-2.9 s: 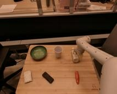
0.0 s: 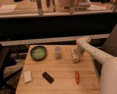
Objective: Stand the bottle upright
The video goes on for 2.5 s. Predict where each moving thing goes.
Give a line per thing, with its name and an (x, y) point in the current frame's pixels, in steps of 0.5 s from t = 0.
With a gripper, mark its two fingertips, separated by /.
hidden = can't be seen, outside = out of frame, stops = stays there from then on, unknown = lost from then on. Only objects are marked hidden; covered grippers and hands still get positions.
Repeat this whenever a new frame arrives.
small white bottle: (75, 56) (76, 58) (77, 59) (77, 59) (74, 59) (73, 59)
robot's right gripper: (81, 60)/(75, 51) (81, 59)/(74, 51) (81, 59)/(72, 51) (80, 59)/(71, 52) (77, 61)/(71, 57) (75, 58)/(73, 57)

